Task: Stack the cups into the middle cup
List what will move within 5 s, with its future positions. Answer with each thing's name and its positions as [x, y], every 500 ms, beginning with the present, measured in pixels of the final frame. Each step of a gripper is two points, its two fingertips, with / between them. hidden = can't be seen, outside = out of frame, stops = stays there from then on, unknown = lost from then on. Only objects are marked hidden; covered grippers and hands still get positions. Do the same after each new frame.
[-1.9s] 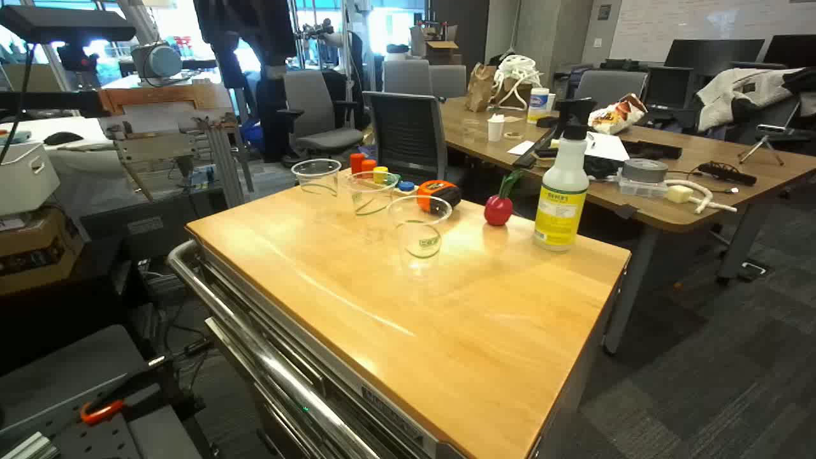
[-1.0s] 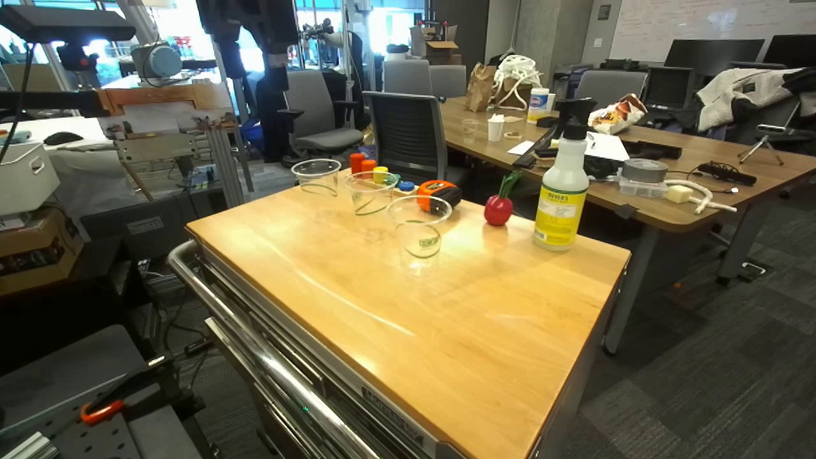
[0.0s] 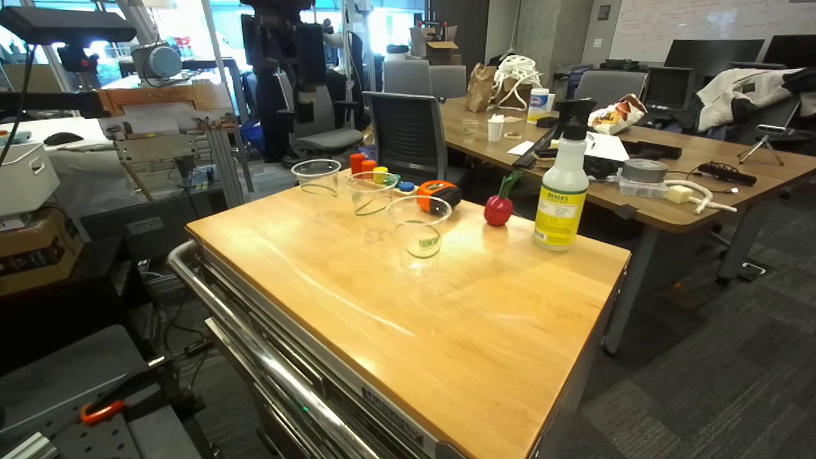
clear plastic cup: [320, 190] [320, 190] [320, 190] [320, 190] [320, 190] [321, 188] [315, 173] [336, 115] [352, 98] [369, 128] [365, 147]
gripper: [306, 124]/[272, 109] [300, 149]/[272, 133] [298, 169]/[281, 153] [317, 182]/[307, 164] [323, 197]/[318, 186] [323, 189]/[323, 187] [314, 176]/[314, 175] [337, 114]/[337, 112] [352, 87]/[352, 86] [367, 122]/[368, 121] [362, 149]/[363, 148]

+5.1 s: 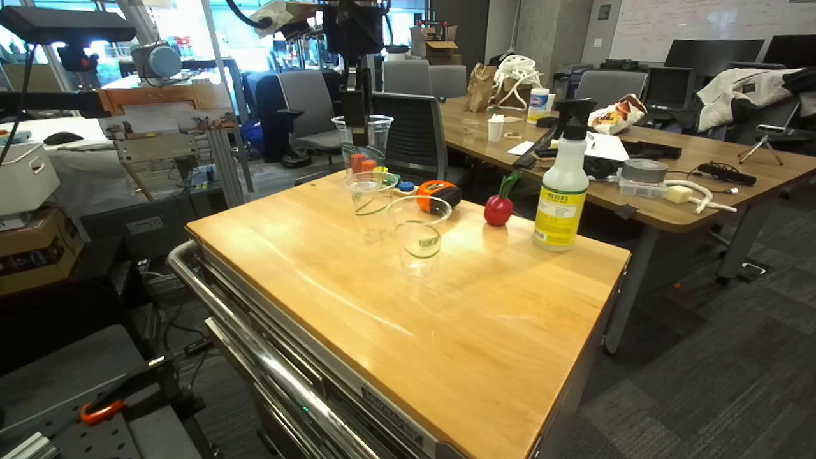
clear plastic cup: [365, 149] [365, 164] [366, 180] [366, 194] [366, 205] stops
gripper: [362, 148]/[362, 147] [358, 158]/[358, 156] [368, 177]/[368, 176] [372, 184]/[370, 180] [376, 160]/[367, 146] [400, 173]/[392, 156] [435, 199]/[437, 177] [414, 220]/[424, 196] [400, 240]/[412, 214] [415, 247]/[421, 225] [422, 241]/[424, 236]

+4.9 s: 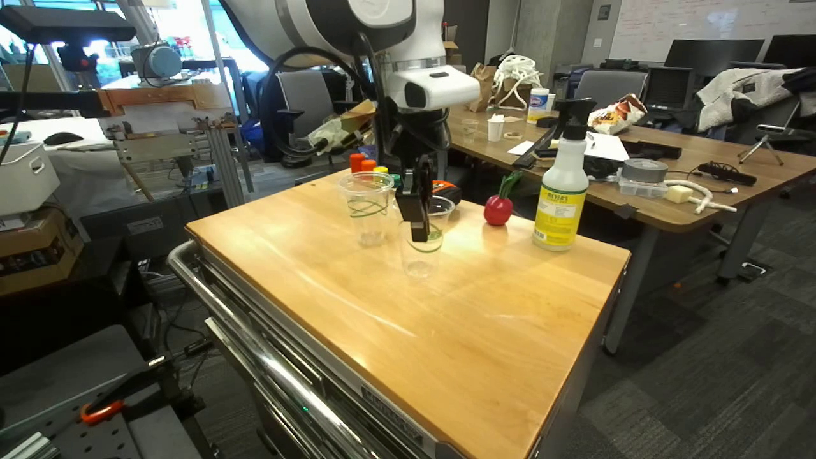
clear plastic cup: [422, 235] [435, 220] [434, 142] [393, 109] [372, 117] [359, 137] [357, 164] [360, 181] [364, 198] stops
gripper: [420, 243]/[423, 235] [434, 224]/[434, 222] [438, 135]/[438, 134] [394, 106]/[394, 105] [374, 115]/[375, 114] [356, 129]/[357, 128] [359, 160]/[360, 159] [368, 163]/[368, 162] [369, 170]/[367, 155] [355, 142]/[339, 124] [350, 98]/[323, 88]

